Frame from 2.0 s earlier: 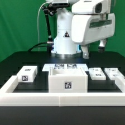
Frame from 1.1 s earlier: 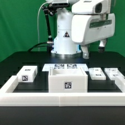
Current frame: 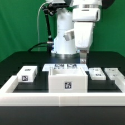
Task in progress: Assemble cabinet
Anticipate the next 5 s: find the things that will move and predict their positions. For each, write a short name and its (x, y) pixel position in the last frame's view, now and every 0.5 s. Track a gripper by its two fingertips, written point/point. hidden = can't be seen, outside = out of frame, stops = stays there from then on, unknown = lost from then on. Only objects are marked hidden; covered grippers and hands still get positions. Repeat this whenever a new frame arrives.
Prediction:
white cabinet body: (68, 81) (68, 81) (68, 81) (68, 81) (68, 81) (68, 81) (68, 81) (67, 80) (67, 79) (73, 80) (87, 82)
gripper: (84, 63)/(86, 58) (83, 65)/(83, 60) (79, 65)/(75, 61) (78, 66)/(74, 62) (77, 68)/(73, 63) (76, 74)/(72, 68) (74, 75)/(72, 70) (73, 73)/(73, 72) (73, 72)/(73, 72) (76, 73)/(76, 73) (92, 76)/(92, 75)

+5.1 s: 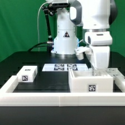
white cabinet body: (90, 83) (100, 84) (103, 85) (104, 86) stops
gripper: (95, 76)/(95, 76) (105, 78)/(105, 78) (109, 77)/(109, 77) (110, 79)/(107, 76) (112, 81)/(105, 74) (111, 79)/(105, 73) (113, 64)/(107, 60) (112, 66)/(107, 62) (115, 64)/(110, 60) (120, 68)/(115, 63) (119, 69)/(114, 64)

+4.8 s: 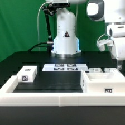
white cabinet door: (115, 74) (115, 74) (115, 74) (115, 74) (115, 75) (115, 75) (115, 74) (112, 65) (106, 63) (104, 65) (104, 65)
gripper: (119, 68)/(115, 63) (115, 72)/(111, 67) (115, 73)/(111, 67) (117, 74)/(113, 68) (115, 73)/(113, 70) (114, 72)/(114, 72) (113, 71)/(113, 71) (111, 61)/(111, 61) (105, 59)/(105, 59) (103, 62)/(103, 61) (102, 62)/(102, 61)

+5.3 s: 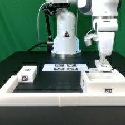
white cabinet door: (104, 65) (104, 66) (105, 67) (106, 68) (107, 69) (108, 70) (109, 72) (112, 75) (114, 77) stops
gripper: (102, 62)/(102, 62) (104, 63)/(104, 62) (104, 63)/(104, 63) (104, 64)/(104, 63) (105, 66)/(105, 65) (105, 66)/(105, 65) (107, 68)/(107, 68) (110, 71)/(109, 71) (112, 74)/(111, 73) (112, 74)/(111, 73) (114, 77)/(108, 70)

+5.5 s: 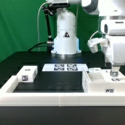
gripper: (114, 75)/(108, 68) (108, 60)/(103, 55) (104, 59)/(100, 54) (102, 60)/(99, 55) (98, 66)/(96, 60) (98, 67)/(96, 61) (99, 72)/(97, 67) (100, 75)/(98, 69) (99, 73)/(98, 70) (98, 72)/(97, 72) (98, 70)/(97, 70)

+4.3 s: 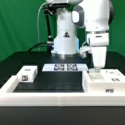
white cabinet door: (97, 75) (97, 74) (95, 68) (92, 66) (91, 66) (92, 67) (91, 67) (87, 65) (89, 65) (91, 65) (91, 67)
gripper: (98, 72)/(98, 72) (98, 72)/(97, 72) (96, 66)/(96, 65) (92, 62)/(92, 62) (92, 63)/(92, 63) (93, 64)/(93, 64) (93, 64)/(93, 63) (88, 62)/(88, 62) (90, 62)/(90, 61) (92, 62)/(91, 61) (92, 64)/(92, 64)

